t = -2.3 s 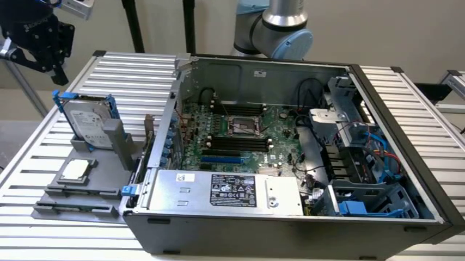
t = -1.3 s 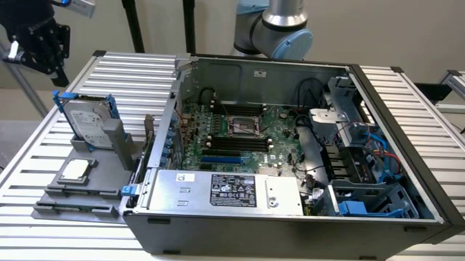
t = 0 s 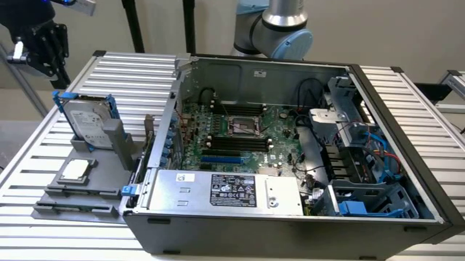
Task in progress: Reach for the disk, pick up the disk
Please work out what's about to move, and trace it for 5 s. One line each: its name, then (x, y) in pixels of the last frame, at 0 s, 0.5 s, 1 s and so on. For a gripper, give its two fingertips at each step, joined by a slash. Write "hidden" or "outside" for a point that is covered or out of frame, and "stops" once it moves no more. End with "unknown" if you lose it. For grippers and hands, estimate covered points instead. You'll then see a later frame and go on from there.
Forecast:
gripper: (65, 84)/(62, 87) (67, 80)/(60, 91) (70, 82)/(61, 94) (72, 84)/(64, 96) (73, 86)/(64, 98) (73, 87)/(64, 99) (74, 89)/(64, 101) (74, 91)/(65, 103) (75, 95)/(66, 107) (76, 98)/(67, 110) (77, 100)/(69, 112)

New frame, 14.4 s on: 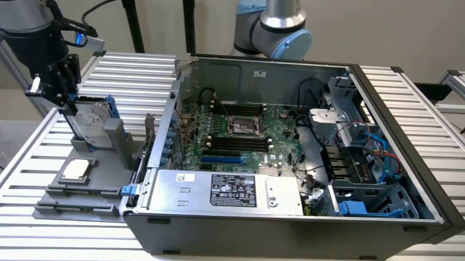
hard disk in blue caddy: (92, 123) (91, 119) (90, 116) (88, 113) (87, 106) (86, 99) (86, 92) (86, 84) (90, 77) (95, 69) (99, 59)
gripper: (77, 106)/(72, 114) (76, 104)/(71, 111) (74, 100)/(69, 108) (71, 95)/(66, 103) (68, 89)/(63, 96) (64, 80)/(59, 87) (62, 70)/(56, 78) (65, 63)/(59, 70) (69, 55)/(63, 62) (74, 45)/(67, 52) (78, 34)/(72, 41)

